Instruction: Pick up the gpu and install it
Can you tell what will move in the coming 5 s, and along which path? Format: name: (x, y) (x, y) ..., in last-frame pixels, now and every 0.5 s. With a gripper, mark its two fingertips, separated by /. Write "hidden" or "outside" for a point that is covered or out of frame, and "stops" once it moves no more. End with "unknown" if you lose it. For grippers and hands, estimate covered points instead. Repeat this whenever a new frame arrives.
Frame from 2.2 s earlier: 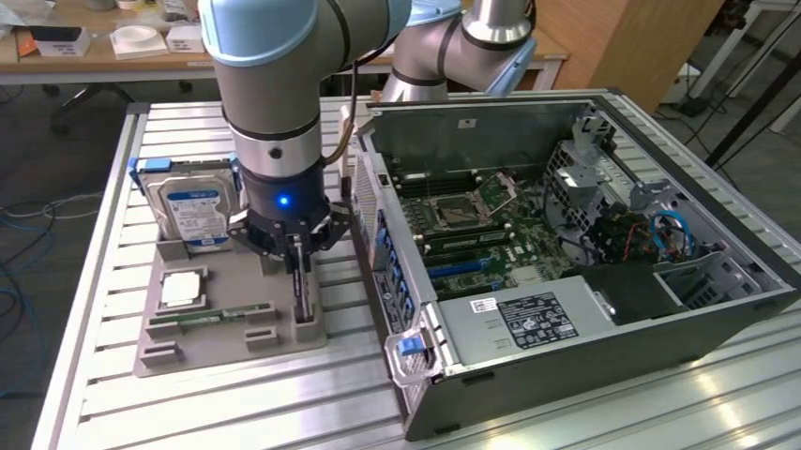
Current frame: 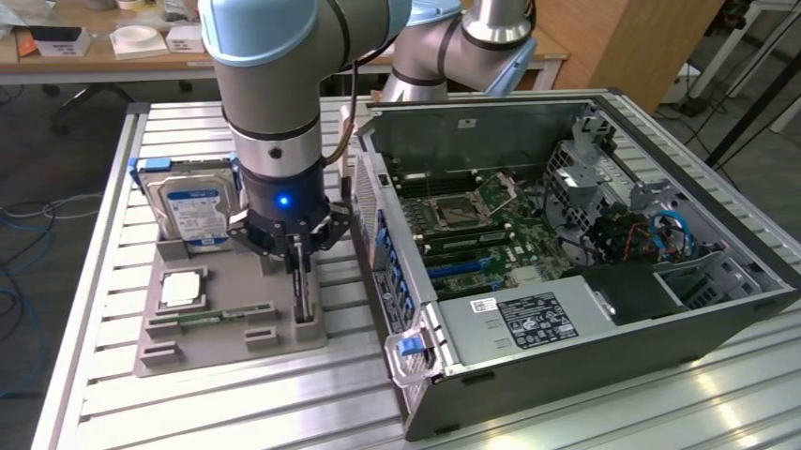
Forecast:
graphics card: (300, 278) (300, 273) (299, 268) (298, 263) (296, 252) (293, 240) (291, 228) (289, 214) (287, 199) (285, 183) (284, 174)
gripper: (305, 268)/(292, 269) (305, 268)/(292, 269) (305, 264)/(291, 265) (304, 255)/(290, 256) (303, 242)/(288, 244) (301, 232)/(286, 233) (298, 224)/(282, 225) (296, 210)/(280, 211) (295, 194)/(278, 195) (293, 178)/(276, 178) (293, 171)/(275, 172)

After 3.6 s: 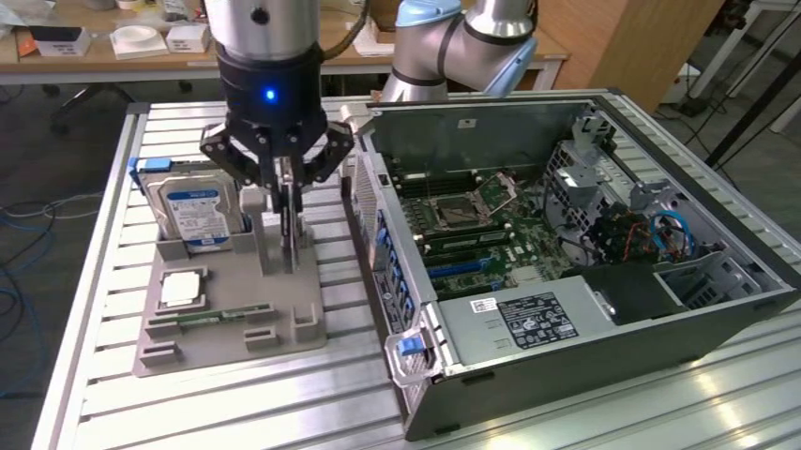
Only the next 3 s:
graphics card: (289, 211) (286, 196) (285, 180) (284, 174) stops
gripper: (296, 207)/(280, 208) (294, 191)/(278, 191) (293, 174)/(275, 175) stops

